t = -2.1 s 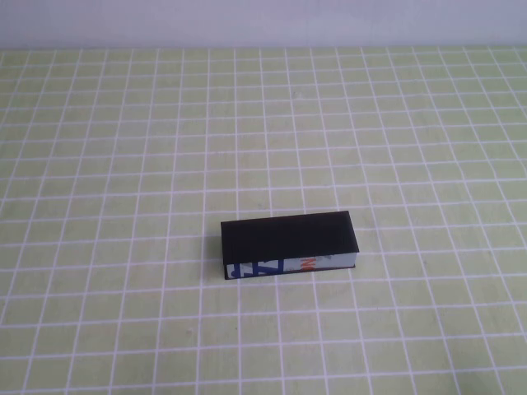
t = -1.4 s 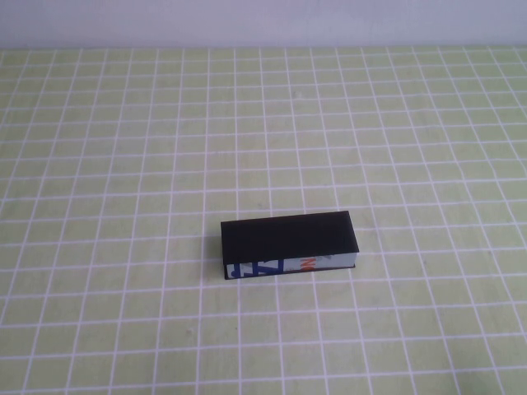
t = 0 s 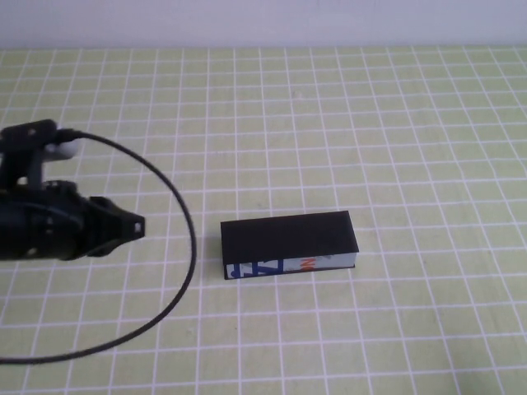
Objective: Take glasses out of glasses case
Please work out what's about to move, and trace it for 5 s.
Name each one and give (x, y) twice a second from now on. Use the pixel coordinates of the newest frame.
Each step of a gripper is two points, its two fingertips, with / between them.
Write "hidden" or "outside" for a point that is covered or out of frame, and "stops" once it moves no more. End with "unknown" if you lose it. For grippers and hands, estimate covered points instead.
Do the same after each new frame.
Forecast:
robot's left gripper: (136, 229)/(136, 229) (218, 192)/(218, 192) (226, 216)/(226, 216) (226, 216)/(226, 216) (226, 216)/(226, 216) (226, 216)/(226, 216) (226, 216)/(226, 216) (227, 216)/(227, 216) (227, 217)/(227, 217) (188, 163)/(188, 163) (218, 236)/(218, 236)
robot's right gripper: outside outside outside outside (477, 263)/(477, 263) (297, 266)/(298, 261) (286, 269)/(288, 239) (288, 256)/(288, 242) (286, 233)/(286, 231) (283, 224)/(283, 223) (283, 223)/(283, 222)

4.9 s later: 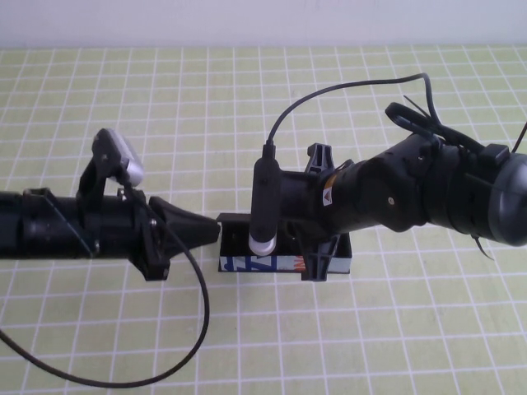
black glasses case with printed side: (284, 243) (282, 242) (281, 242) (281, 243) (281, 240) (281, 237) (282, 232) (283, 226) (283, 221) stops
black-framed glasses: (286, 244) (284, 244) hidden hidden hidden hidden (284, 244) (284, 244) (284, 244) (284, 243) (288, 230)
robot's left gripper: (216, 230)/(216, 230) (221, 247)/(221, 247) (223, 241)/(223, 241) stops
robot's right gripper: (283, 224)/(283, 222) (280, 218)/(280, 217) (278, 219)/(278, 217) (257, 236)/(260, 231) (278, 238)/(278, 238) (282, 185)/(282, 185) (286, 194)/(286, 194) (280, 230)/(283, 218) (280, 246)/(282, 226) (282, 253)/(284, 233) (282, 243)/(283, 238)

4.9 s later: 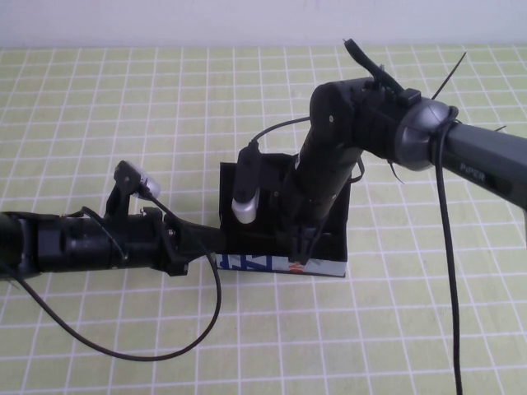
black-framed glasses: (284, 241) (303, 186) (408, 230) (420, 260) (417, 265) stops
robot's left gripper: (223, 239)/(223, 239) (210, 196)/(210, 196) (204, 192)/(204, 192) (204, 192)/(204, 192) (193, 166)/(193, 166) (66, 181)/(66, 181) outside outside stops
robot's right gripper: (282, 248)/(283, 243) (296, 191)/(299, 186) (423, 212)/(428, 212) (403, 258)/(416, 258) (422, 237)/(442, 236) outside outside outside outside outside outside

